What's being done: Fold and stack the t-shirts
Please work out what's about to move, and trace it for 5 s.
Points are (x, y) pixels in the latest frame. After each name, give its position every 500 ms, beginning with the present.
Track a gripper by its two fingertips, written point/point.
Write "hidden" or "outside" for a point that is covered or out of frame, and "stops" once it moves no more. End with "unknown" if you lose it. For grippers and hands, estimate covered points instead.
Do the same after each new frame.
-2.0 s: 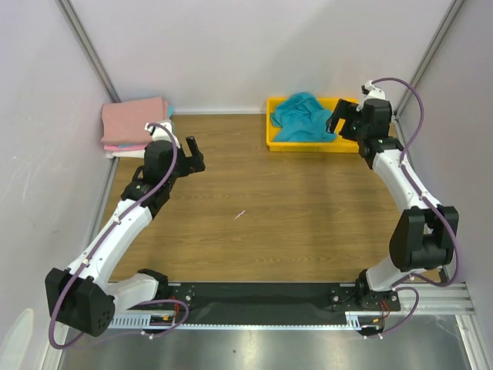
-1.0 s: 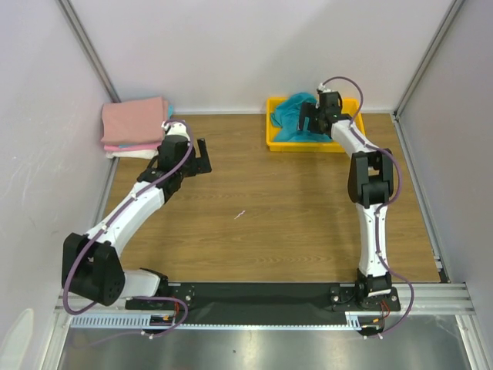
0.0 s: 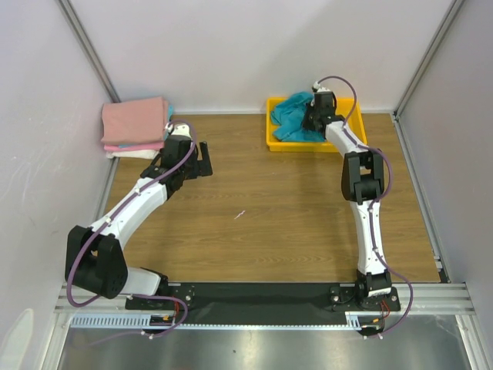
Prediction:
teal t-shirt: (299, 119) (303, 99) (294, 114) (261, 202) (254, 232) (248, 242) (247, 241) (246, 240) (246, 240) (247, 239) (289, 187)
robot's left gripper: (183, 170)/(208, 166) (188, 162)/(214, 158) (192, 130)/(218, 128) (177, 143)/(205, 141) (182, 176)/(207, 174) (163, 189)/(188, 179) (178, 191)/(202, 182) (191, 194)/(215, 191) (191, 193)/(215, 191) (196, 194)/(219, 195) (229, 199)/(250, 207)
robot's right gripper: (303, 124)/(303, 124) (314, 54)/(314, 54) (303, 20)/(303, 20) (261, 151)/(261, 151) (248, 198)/(248, 198) (217, 236)/(225, 223) (262, 171)/(284, 168) (269, 203)/(285, 204) (268, 215)/(280, 216) (268, 211)/(268, 211) (292, 147)/(292, 147)

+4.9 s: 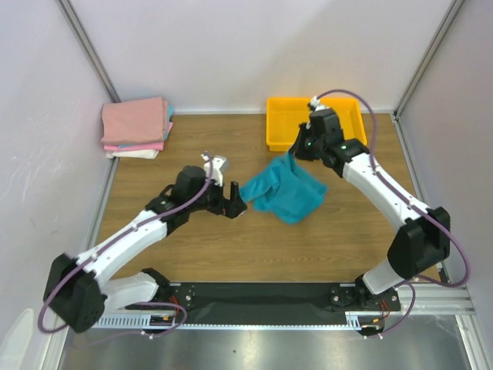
teal t-shirt: (287, 189) (303, 170) (301, 169) (287, 181) (272, 194) (260, 205) (258, 207) (257, 209) stops
robot's left gripper: (225, 198)/(246, 206) (254, 170)/(276, 177) (261, 172)/(282, 174) (256, 175)/(256, 175) (213, 199)/(213, 199) (176, 225)/(176, 225) (171, 236)/(174, 234) (182, 207)/(207, 201) (201, 202)/(223, 205) (210, 214)/(215, 215) (181, 197)/(181, 197)
robot's right gripper: (290, 152)/(290, 152) (296, 146)/(296, 146) (308, 146)/(308, 146) (321, 143)/(321, 143) (331, 153)/(331, 153) (330, 155)/(330, 155) (325, 154)/(325, 154) (332, 175)/(332, 175) (333, 174)/(333, 174) (332, 173)/(332, 173) (336, 173)/(336, 173)

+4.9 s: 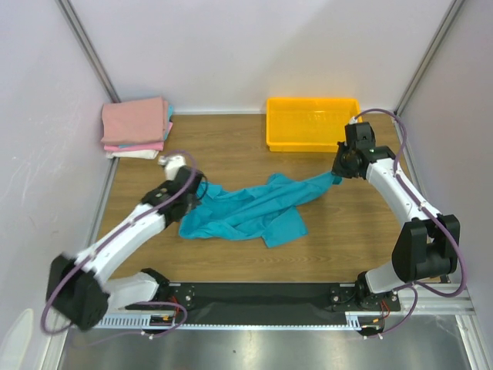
teal t-shirt: (255, 210) (253, 210) (253, 208) (266, 189) (269, 184) (265, 191) (262, 197) (262, 197) (263, 197) (266, 212) (260, 223)
robot's left gripper: (188, 200)/(188, 200) (154, 236)/(154, 236) (151, 248)/(151, 248) (153, 219)/(153, 219) (156, 203)/(156, 203) (161, 201)/(161, 201) (165, 202)/(165, 202) (165, 202)/(165, 202) (164, 202)/(164, 202) (162, 209)/(162, 209) (153, 225)/(172, 210)
robot's right gripper: (335, 173)/(335, 173) (341, 166)/(341, 166) (342, 165)/(342, 165) (342, 110)/(342, 110) (335, 112)/(335, 112) (313, 162)/(333, 166) (299, 207)/(312, 210) (295, 205)/(306, 208) (300, 205)/(300, 205) (324, 229)/(324, 229) (326, 245)/(342, 250)

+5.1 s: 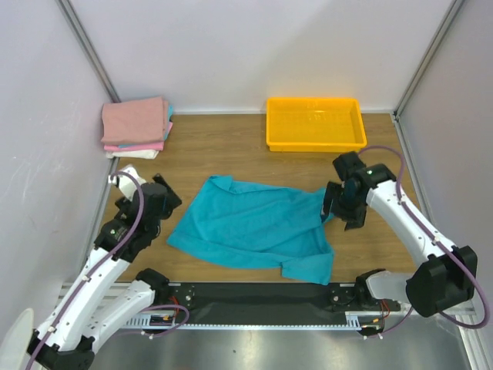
teal t-shirt: (258, 227) (258, 227) (258, 227) (258, 227) (256, 225) (250, 222) (250, 222) (250, 222) (249, 222) (246, 223) (245, 223)
robot's left gripper: (148, 207)/(172, 192) (200, 171)/(225, 171) (225, 166)/(243, 171) (233, 176)/(235, 176) (213, 159)/(213, 159) (185, 164)/(203, 158) (191, 176)/(211, 171) (212, 189)/(230, 187) (206, 201)/(224, 198) (199, 205)/(216, 200) (193, 207)/(209, 201)
robot's right gripper: (324, 221)/(345, 228) (331, 193)/(350, 202) (334, 193)/(352, 204) (335, 191)/(354, 202) (333, 189)/(350, 200) (329, 181)/(347, 192) (327, 181)/(343, 190) (320, 181)/(326, 184) (299, 165)/(299, 165) (281, 174)/(294, 176) (305, 173)/(319, 178)

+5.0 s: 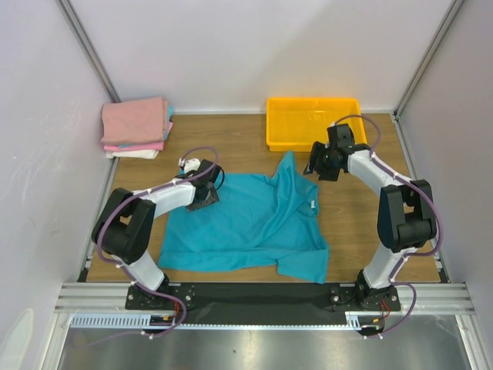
robot's left gripper: (193, 207)/(209, 201) (185, 211)/(200, 204) (181, 214)/(195, 206) (180, 213)/(196, 207) (181, 190)/(201, 185) (176, 176)/(195, 171) (173, 180)/(192, 174) (171, 182)/(190, 176) (168, 179)/(186, 172) (171, 180)/(187, 174) (173, 180)/(186, 175)
robot's right gripper: (305, 173)/(319, 178) (307, 183)/(315, 185) (310, 199)/(311, 200) (332, 217)/(332, 217) (335, 205)/(345, 209) (318, 178)/(331, 181) (313, 171)/(325, 172) (308, 170)/(318, 171) (311, 172)/(311, 172) stops

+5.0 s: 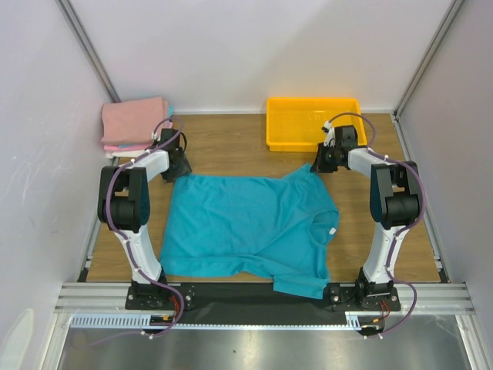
teal t-shirt: (250, 228) (250, 228) (250, 228) (250, 228) (249, 227) (249, 227) (257, 184) (264, 139) (266, 135) (263, 167) (266, 194)
robot's left gripper: (173, 180)/(186, 175) (175, 178)/(184, 174) (173, 176)/(185, 171) (174, 173)/(184, 168) (174, 176)/(184, 172) (179, 172)/(179, 172) (174, 129)/(174, 129) (155, 94)/(155, 94) (120, 95)/(120, 95) (90, 117)/(90, 117) (139, 143)/(139, 143)
robot's right gripper: (312, 170)/(312, 170) (312, 170)/(312, 170) (312, 170)/(312, 170) (312, 170)/(312, 170) (312, 168)/(312, 168) (312, 168)/(312, 168) (318, 122)/(318, 122) (341, 84)/(341, 84) (371, 72)/(371, 72) (410, 103)/(410, 103) (372, 131)/(372, 131)

